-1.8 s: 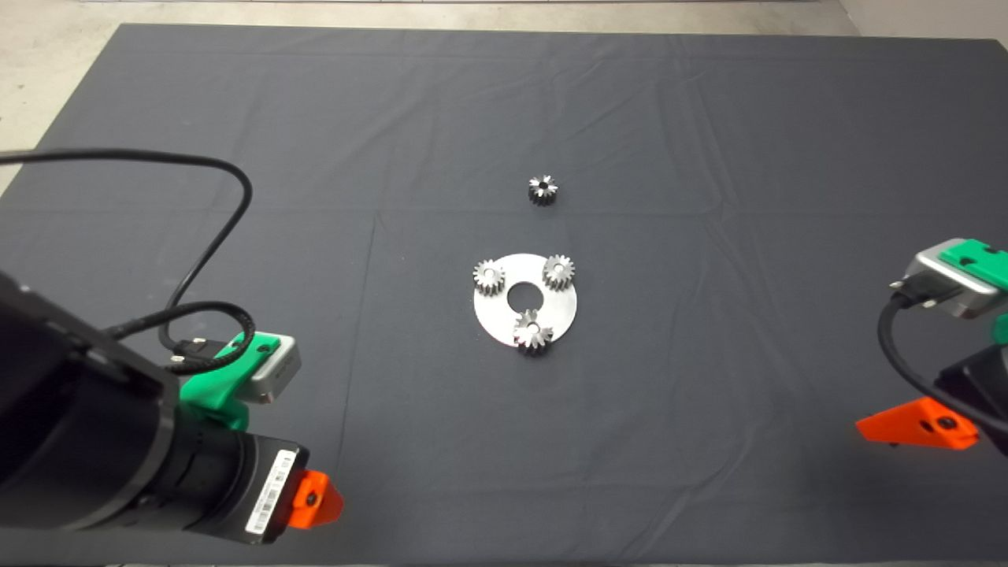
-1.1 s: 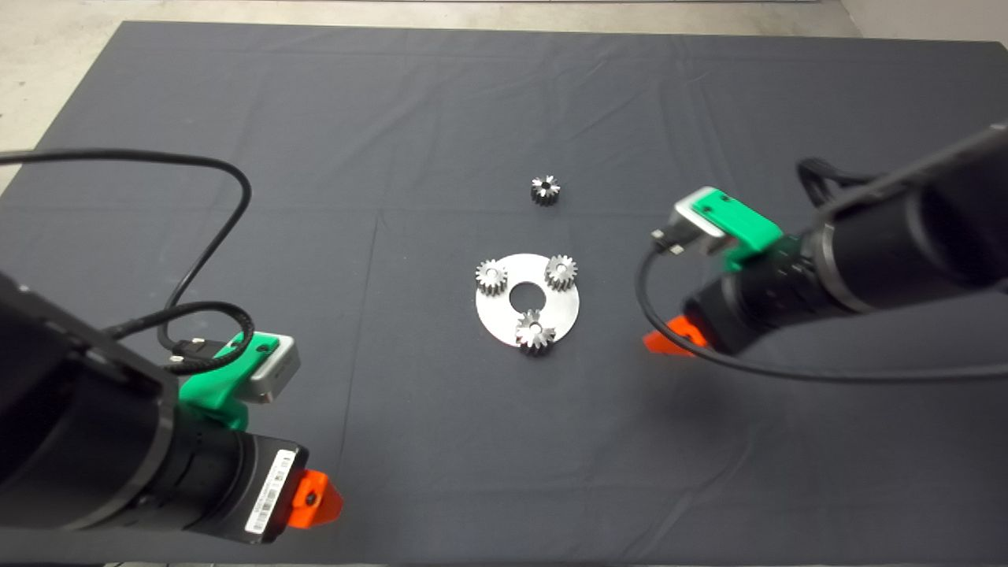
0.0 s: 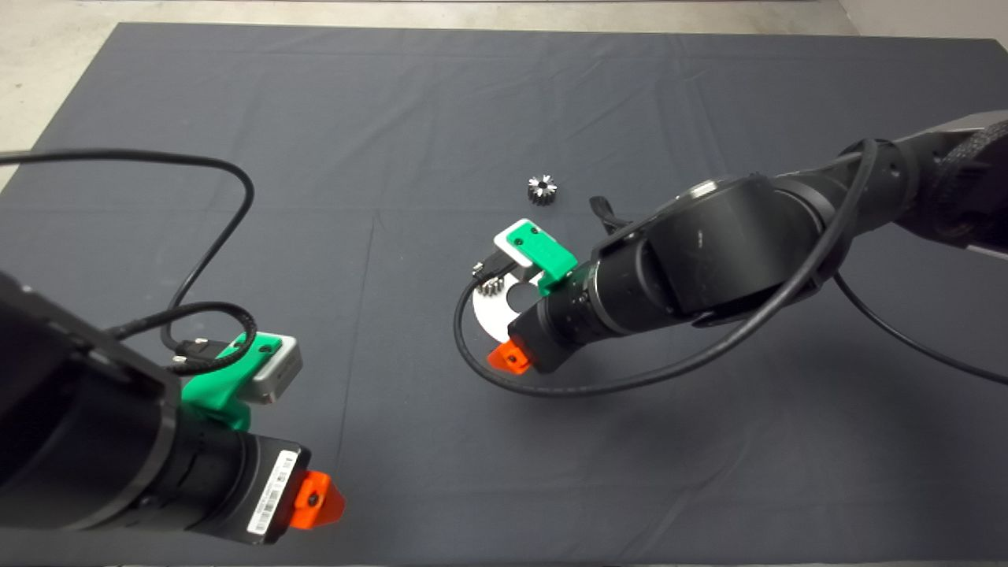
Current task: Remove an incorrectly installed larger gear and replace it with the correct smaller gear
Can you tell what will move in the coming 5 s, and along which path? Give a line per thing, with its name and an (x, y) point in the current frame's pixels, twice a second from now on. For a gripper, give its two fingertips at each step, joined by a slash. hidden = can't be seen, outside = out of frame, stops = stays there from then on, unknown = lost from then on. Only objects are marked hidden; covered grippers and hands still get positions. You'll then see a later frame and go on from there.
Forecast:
robot's right gripper: (495, 358)/(554, 309) (507, 347)/(564, 298) (505, 361)/(560, 312) (515, 360)/(569, 313) (515, 359)/(569, 316) (510, 346)/(565, 305) (508, 354)/(558, 315) (512, 367)/(556, 329) (515, 350)/(554, 319) (503, 338)/(541, 310) (503, 339)/(541, 310)

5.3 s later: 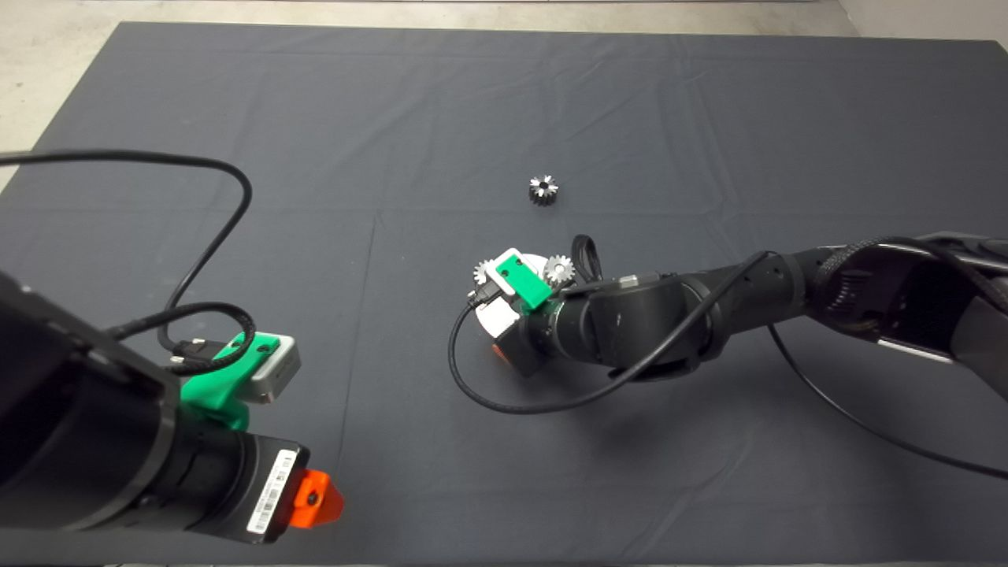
larger metal gear: hidden hidden (532, 332) (532, 332) (532, 332) (532, 332) (533, 331) (535, 325) (571, 315) (652, 311) (667, 326)
robot's right gripper: (500, 345)/(538, 315) (502, 345)/(539, 315) (510, 342)/(548, 313) (513, 348)/(547, 321) (518, 346)/(549, 322) (520, 346)/(546, 325) (520, 345)/(546, 325) (522, 341)/(547, 320) (528, 334)/(554, 312) (631, 325)/(658, 308) (654, 336)/(682, 319)

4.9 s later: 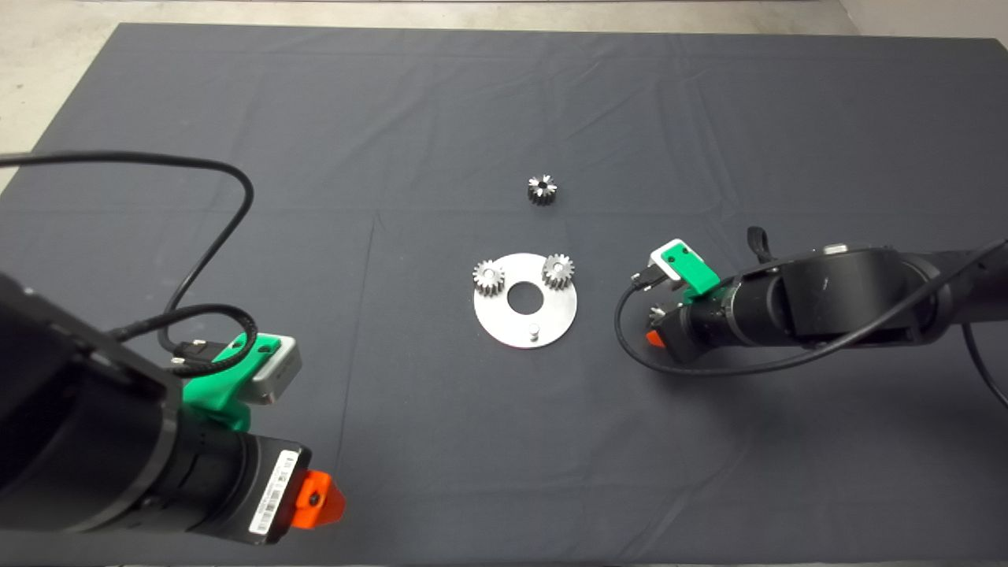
robot's right gripper: (650, 336)/(678, 319) (653, 339)/(682, 321) (652, 329)/(686, 309) (588, 228)/(633, 207) (580, 182)/(633, 165) (548, 172)/(598, 158) (541, 186)/(588, 176) (529, 190)/(575, 181) (521, 196)/(566, 186) stops

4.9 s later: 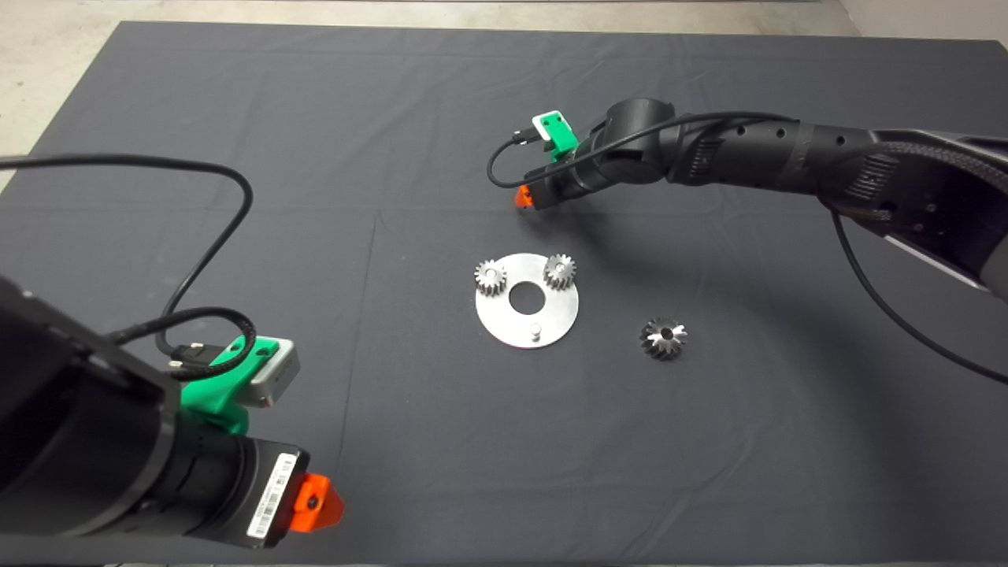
robot's right gripper: (523, 201)/(566, 186) (525, 201)/(566, 188) (528, 200)/(563, 188) (526, 198)/(557, 188) (531, 191)/(556, 182) (530, 186)/(555, 176) (532, 184)/(557, 175) (533, 183)/(558, 175) (533, 183)/(559, 175) (533, 184)/(559, 176) (532, 194)/(557, 187)

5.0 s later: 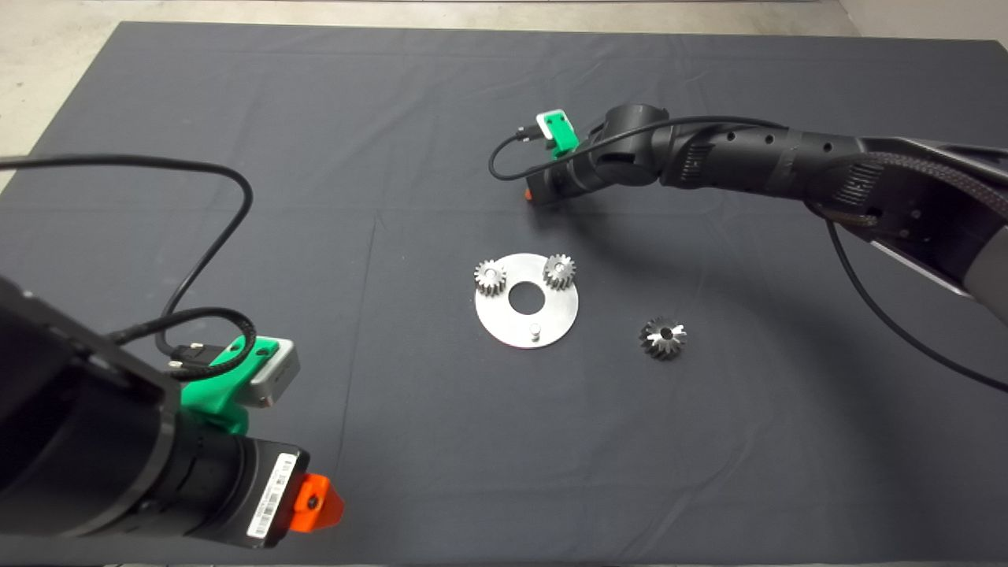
smaller metal gear: hidden hidden hidden hidden hidden hidden (653, 255) (622, 272) (587, 294) (573, 315) (559, 321)
robot's right gripper: (532, 194)/(557, 187) (533, 201)/(557, 196) (535, 200)/(556, 194) (528, 204)/(547, 197) (543, 200)/(562, 191) (630, 207)/(651, 197) (654, 274)/(675, 259) (622, 283)/(644, 268) (589, 310)/(610, 294) (571, 317)/(593, 302) (556, 332)/(576, 317)

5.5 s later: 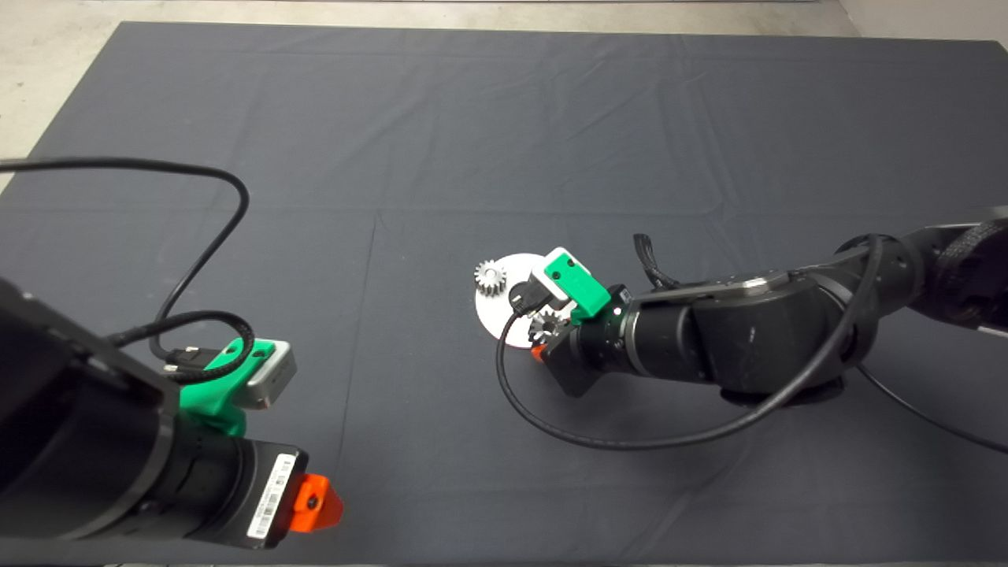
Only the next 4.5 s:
robot's right gripper: (541, 349)/(560, 331) (540, 341)/(559, 324) (543, 333)/(561, 317) (539, 333)/(557, 317) (536, 338)/(554, 322) (538, 333)/(555, 317) (531, 336)/(549, 319) (526, 346)/(543, 330) (528, 335)/(545, 318) (527, 334)/(545, 317)

